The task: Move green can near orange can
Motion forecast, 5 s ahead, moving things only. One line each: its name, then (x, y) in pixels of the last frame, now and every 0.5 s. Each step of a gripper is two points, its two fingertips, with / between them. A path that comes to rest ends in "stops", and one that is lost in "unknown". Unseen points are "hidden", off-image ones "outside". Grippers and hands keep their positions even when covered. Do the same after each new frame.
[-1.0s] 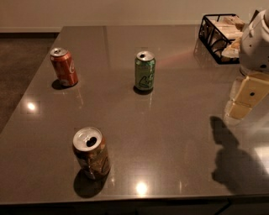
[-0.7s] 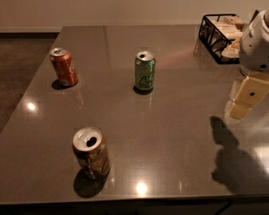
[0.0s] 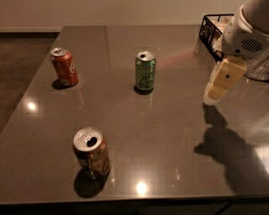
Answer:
green soda can: (145, 71) (145, 71) (145, 71) (145, 71) (145, 71) (146, 71) (147, 71) (147, 72) (144, 76) (136, 84) (136, 85)
robot gripper: (208, 102)/(214, 47) (181, 84)/(202, 41) (161, 77)/(187, 40) (146, 76)/(172, 41) (131, 75)/(156, 42) (135, 73)/(153, 47) (138, 71)/(149, 53) (140, 71)/(146, 56) (139, 76)/(142, 58) (132, 85)/(135, 64) (132, 86)/(134, 65)

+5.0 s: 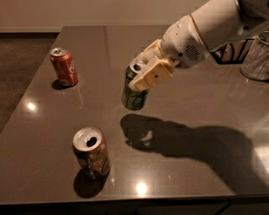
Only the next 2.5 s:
green soda can: (136, 85) (138, 95) (140, 109) (135, 122) (131, 134) (127, 143)
robot gripper: (132, 86)/(134, 65) (135, 97)/(135, 73) (140, 113)/(136, 86) (135, 127)/(129, 99) (130, 141)/(123, 112) (127, 150)/(119, 121)

